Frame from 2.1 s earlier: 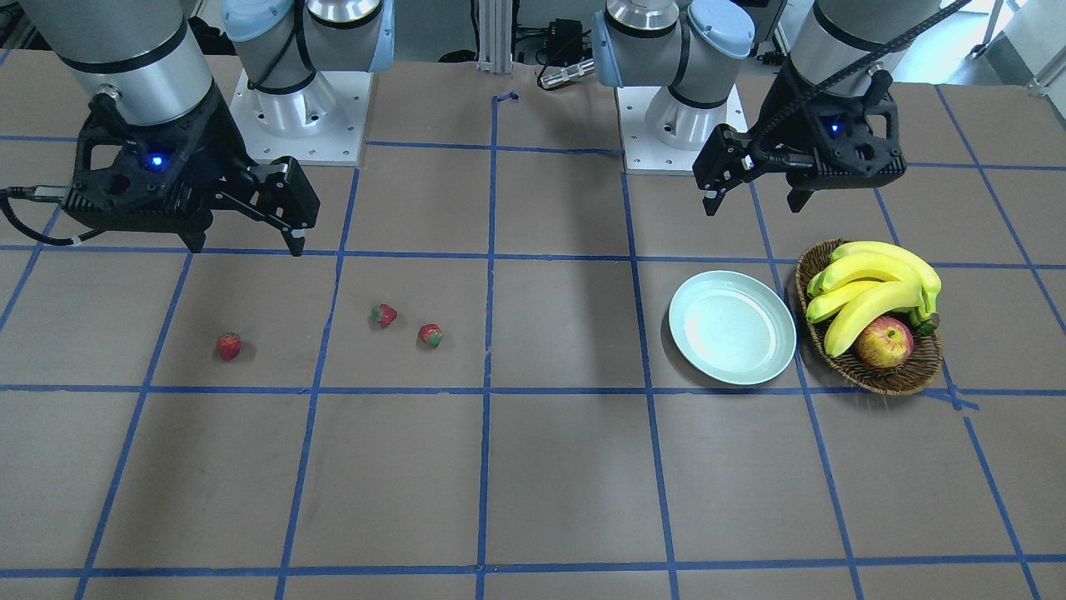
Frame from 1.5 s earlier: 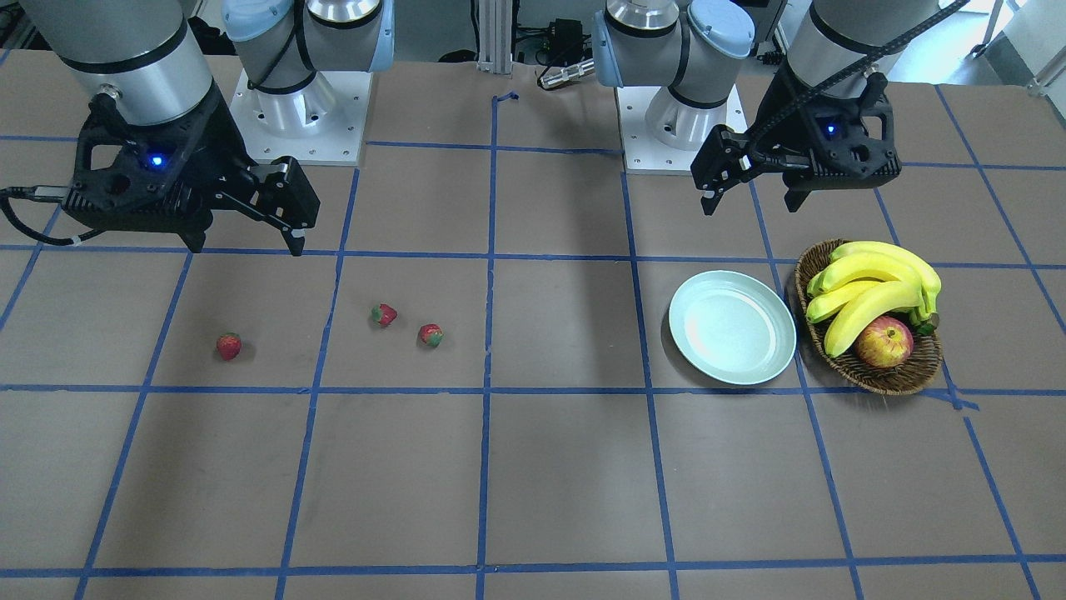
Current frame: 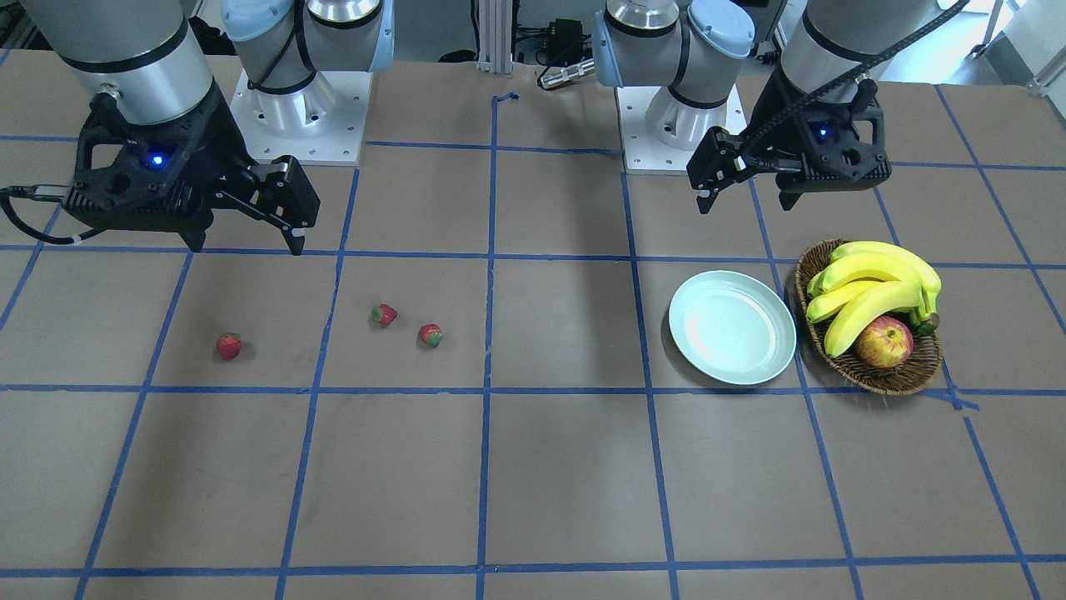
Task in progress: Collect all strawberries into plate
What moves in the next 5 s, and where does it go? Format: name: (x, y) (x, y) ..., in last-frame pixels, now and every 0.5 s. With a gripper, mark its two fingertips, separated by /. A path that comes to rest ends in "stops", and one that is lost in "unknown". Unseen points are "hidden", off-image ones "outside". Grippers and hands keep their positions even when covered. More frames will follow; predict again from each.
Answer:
robot's right gripper: (297, 247)/(205, 244) (298, 245)/(207, 242) (299, 243)/(208, 240) (326, 250)/(238, 250) (426, 293)/(352, 302) (457, 319)/(396, 331) (463, 313)/(410, 324) (455, 316)/(419, 322) (452, 324)/(422, 329) stops

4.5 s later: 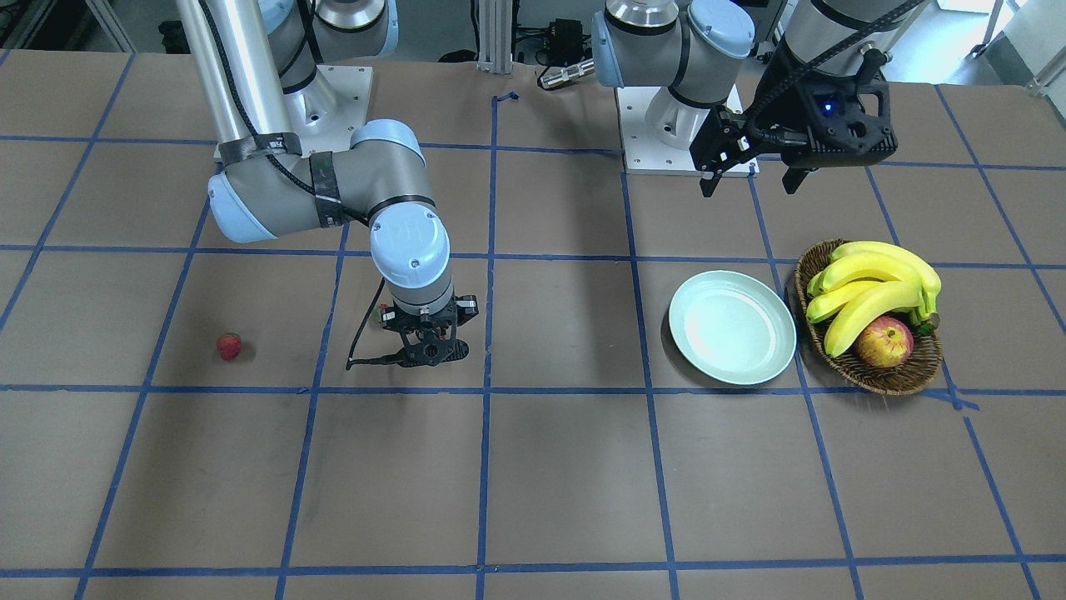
red strawberry: hidden hidden hidden hidden (500, 350) (519, 345) (541, 340) (555, 337) stops
red strawberry: (383, 315) (383, 315) (383, 315) (383, 315) (383, 315) (383, 315) (383, 315) (383, 315) (383, 315) (383, 315) (414, 319)
robot's right gripper: (444, 330)/(428, 332) (452, 332)/(423, 335) (453, 346)/(428, 348) (462, 349)/(441, 351) (524, 346)/(504, 349) (566, 332)/(546, 335) (572, 329)/(528, 334) (514, 322)/(453, 326) (403, 317)/(344, 308) (402, 316)/(351, 308) (393, 318)/(372, 315)

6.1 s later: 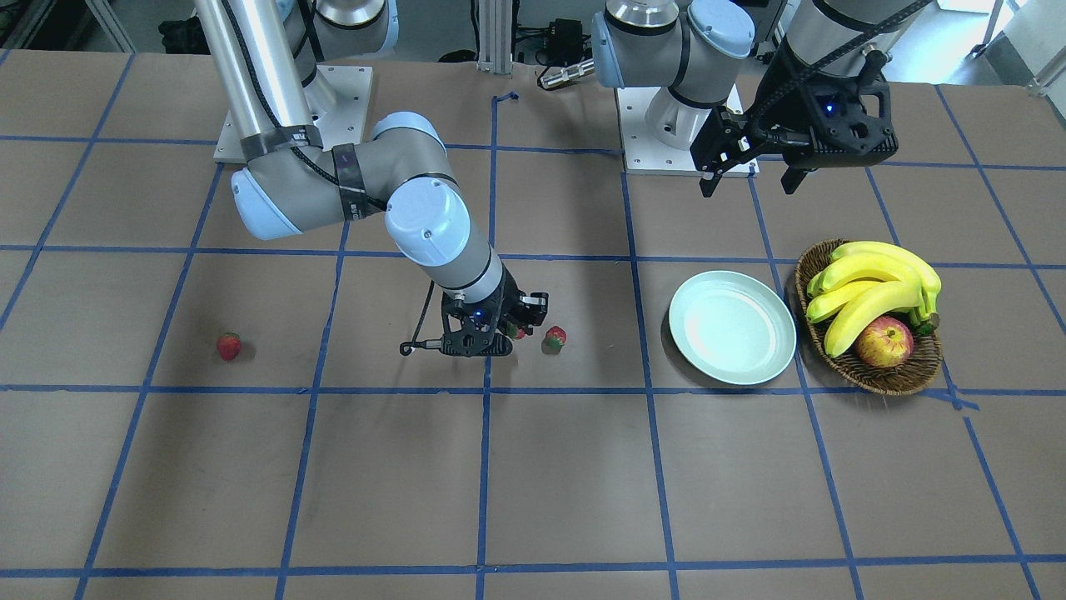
red strawberry: (515, 330) (527, 336) (535, 341) stops
red strawberry: (228, 347) (228, 347) (228, 347) (228, 347) (228, 347) (228, 347) (228, 347) (226, 347) (223, 347) (223, 347) (263, 346)
robot's right gripper: (531, 328)/(511, 328) (547, 328)/(502, 329) (512, 327)/(453, 323) (463, 331)/(399, 325) (447, 336)/(383, 329) (355, 361)/(292, 347) (288, 364)/(228, 355) (274, 353)/(217, 346) (259, 353)/(202, 347) (256, 344)/(211, 340) (248, 347)/(227, 345)

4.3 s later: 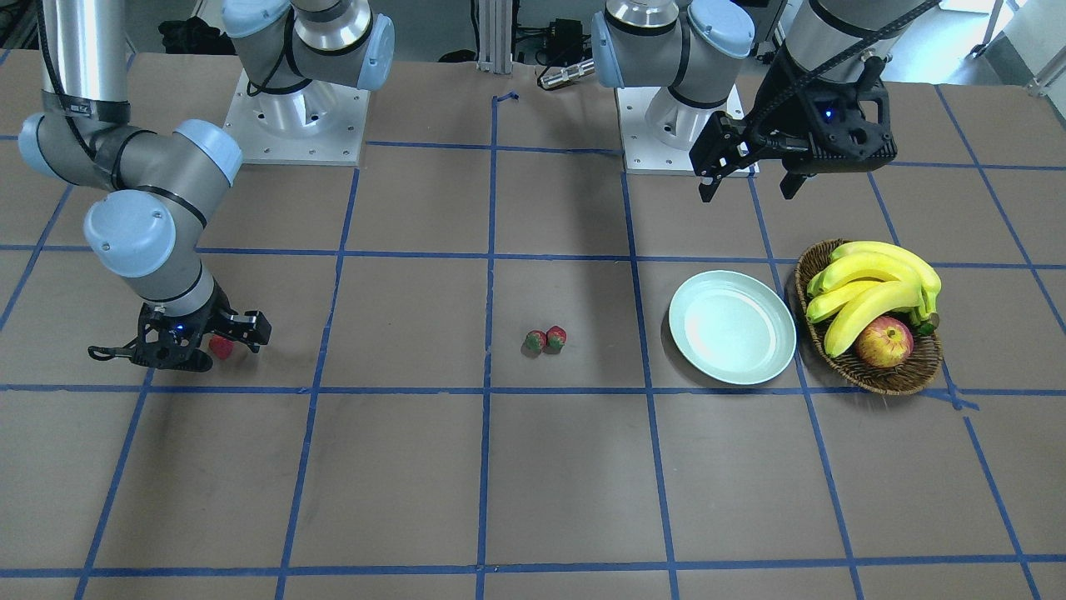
red strawberry: (222, 347) (225, 347) (318, 346) (421, 344) (515, 344) (551, 352) (580, 358) stops
robot's left gripper: (780, 192)/(706, 196) (780, 192)/(706, 196) (780, 193)/(706, 196) (776, 193)/(703, 196) (774, 193)/(702, 197) (774, 194)/(702, 198) (773, 195)/(701, 198) (776, 192)/(703, 195) (788, 201)/(713, 204) (792, 222)/(720, 228) (754, 277)/(688, 289)
robot's right gripper: (257, 348)/(201, 342) (242, 346)/(221, 345) (290, 348)/(268, 347) (441, 340)/(421, 338) (546, 337)/(526, 335) (563, 340)/(541, 338) (570, 340)/(529, 336) (552, 338)/(505, 333) (434, 315)/(365, 301) (321, 243)/(236, 228) (308, 187)/(217, 172)

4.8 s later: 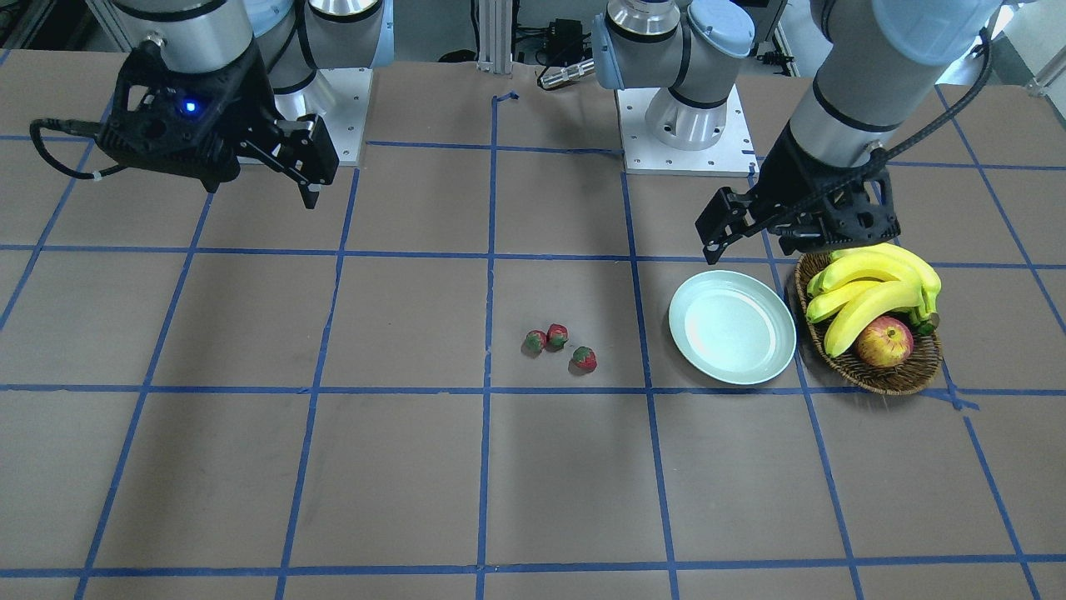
robot's left gripper: (776, 252)/(707, 262) (709, 324)/(648, 342) (654, 347)/(602, 374) (630, 348)/(584, 379) (617, 361)/(573, 393) (612, 362)/(573, 390) (604, 364)/(577, 382) (597, 360)/(579, 372) (597, 347)/(561, 372) (587, 348)/(564, 364) (588, 355)/(572, 366)
robot's right gripper: (309, 197)/(219, 182) (313, 192)/(222, 180) (317, 195)/(226, 183) (320, 194)/(228, 184) (322, 194)/(231, 185) (324, 194)/(233, 185) (330, 196)/(238, 188) stops

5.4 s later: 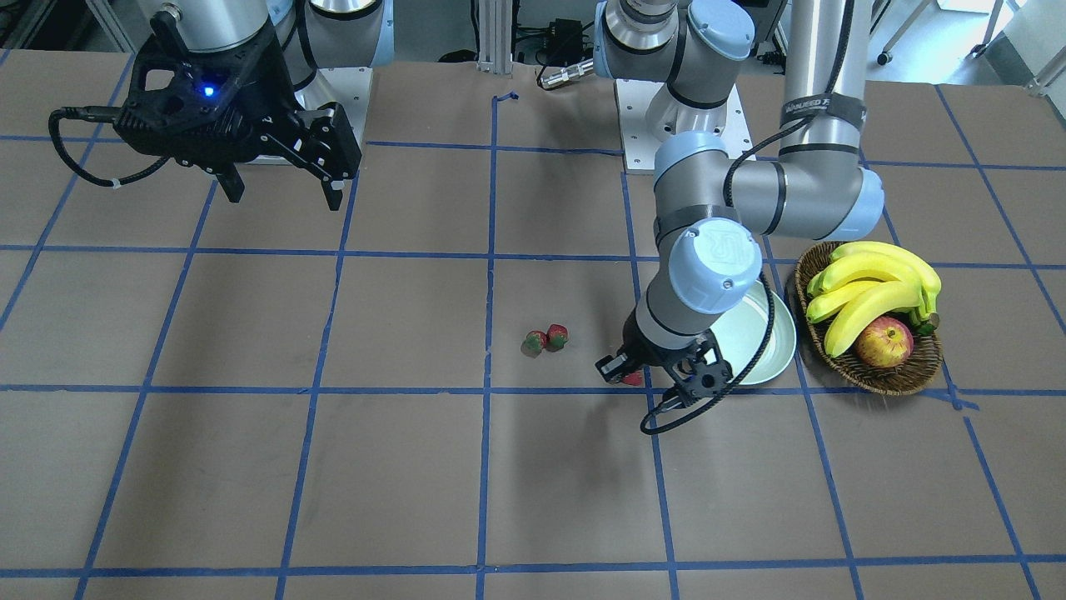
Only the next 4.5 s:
red strawberry: (631, 375) hidden hidden hidden hidden hidden hidden (739, 360) stops
robot's left gripper: (626, 362)/(609, 373) (731, 332)/(712, 341) (773, 308)/(755, 315) (772, 318)/(753, 325) (782, 320)/(740, 336) (708, 329)/(651, 342) (645, 331)/(587, 339) (608, 337)/(554, 335) (600, 340)/(546, 334) (585, 336)/(548, 332)

